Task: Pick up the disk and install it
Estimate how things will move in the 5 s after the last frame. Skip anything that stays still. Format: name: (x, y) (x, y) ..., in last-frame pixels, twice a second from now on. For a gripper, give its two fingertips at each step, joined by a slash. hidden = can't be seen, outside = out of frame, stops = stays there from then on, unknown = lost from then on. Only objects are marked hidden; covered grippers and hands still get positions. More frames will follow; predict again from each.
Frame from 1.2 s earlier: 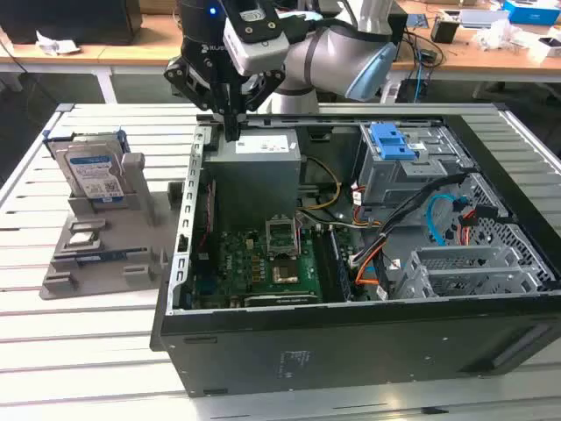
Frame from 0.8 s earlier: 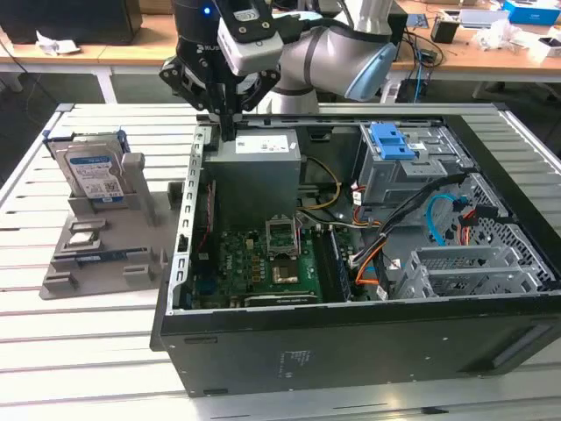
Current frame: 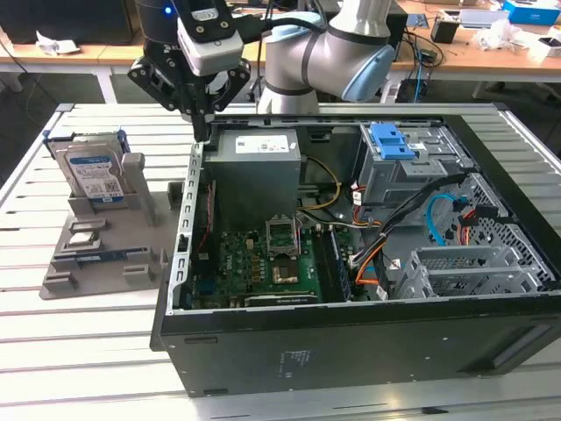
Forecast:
gripper: (207, 137)/(207, 137) (198, 137)/(197, 137) (188, 137)/(188, 137) (175, 137)/(175, 137) (164, 137)/(164, 137) (151, 138)/(151, 138) (140, 138)/(140, 138) (126, 138)/(125, 138) (111, 138)/(111, 138) (101, 138)/(101, 138) (91, 139)/(91, 139)

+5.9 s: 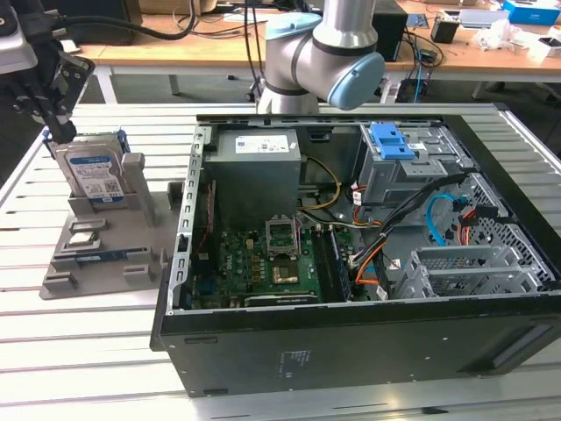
gripper: (71, 139)/(70, 139) (57, 139)/(57, 139) (45, 139)/(45, 139) (35, 140)/(34, 140) (26, 140)/(25, 140) (16, 140)/(15, 140) (7, 140)/(7, 140) outside outside outside (0, 129)/outside

